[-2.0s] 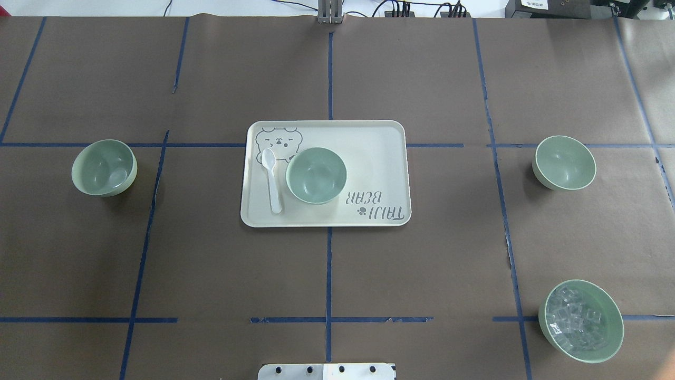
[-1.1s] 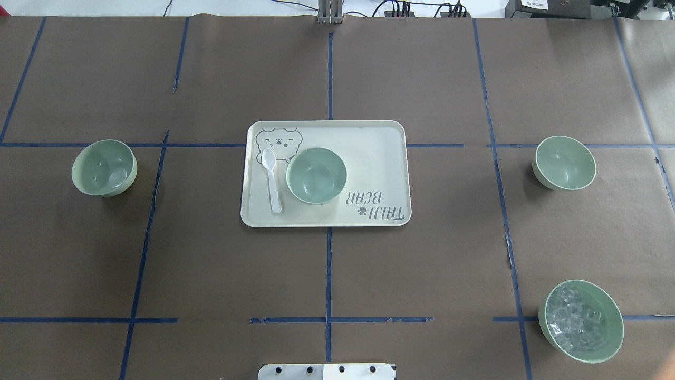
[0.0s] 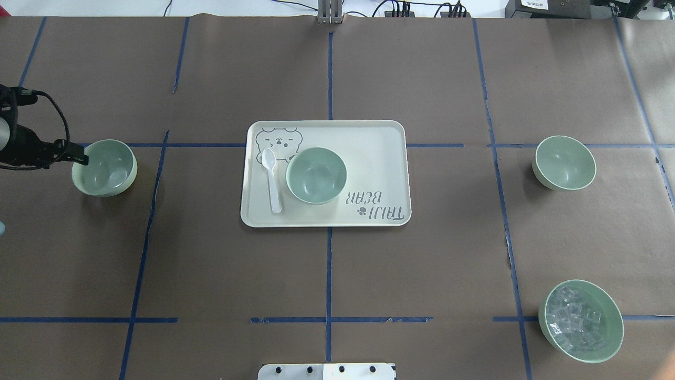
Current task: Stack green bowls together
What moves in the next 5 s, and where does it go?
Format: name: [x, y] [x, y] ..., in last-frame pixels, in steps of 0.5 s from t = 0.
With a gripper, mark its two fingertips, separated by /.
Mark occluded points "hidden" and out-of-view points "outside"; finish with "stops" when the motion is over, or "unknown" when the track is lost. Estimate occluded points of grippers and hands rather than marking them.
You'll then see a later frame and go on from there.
green bowl: [104, 168] [104, 168] [106, 159] [115, 127] [156, 81] [197, 85] [222, 95] [262, 121] [282, 137] [301, 153] [319, 169]
green bowl: [564, 163] [564, 163] [564, 163] [564, 163] [564, 163] [564, 163] [562, 163] [556, 164] [554, 151] [553, 137] [552, 127]
robot's left gripper: [49, 163]/[86, 160] [67, 174]/[93, 171] [82, 175]/[84, 174] [88, 137]/[89, 136] [126, 101]/[128, 100] [173, 108]/[175, 106] [192, 117]/[194, 115] [233, 141]/[235, 140] [263, 163]/[265, 162] [282, 181]/[284, 180] [292, 181]/[294, 180]
robot's right gripper: outside outside outside outside [616, 147]/[653, 149] [585, 168]/[619, 169] [571, 167]/[590, 168] [575, 169]/[577, 169] [576, 150]/[578, 150] [572, 138]/[573, 138] [569, 133]/[570, 134]

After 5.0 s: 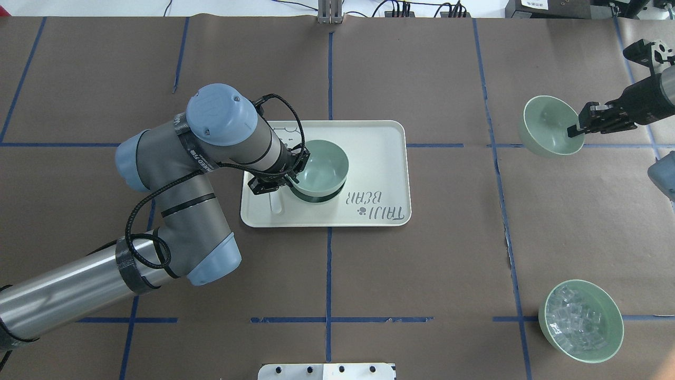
green bowl: [552, 127] [526, 114] [448, 108] [363, 130] [337, 148] [320, 166] stops
robot's left gripper: [292, 181]/[294, 180] [263, 174]/[293, 156] [194, 128]/[237, 113] [130, 98]/[177, 89] [104, 90]/[152, 84] [97, 86]/[146, 80] [94, 88]/[142, 82] [41, 77]/[90, 77] outside outside outside
robot's right gripper: [569, 133]/[570, 134] [548, 122]/[550, 122] [469, 119]/[470, 120] [386, 137]/[388, 137] [352, 154]/[354, 154] [344, 164]/[347, 164] [344, 145]/[379, 150] [434, 115]/[474, 114] [558, 112]/[595, 103] [671, 131]/outside outside

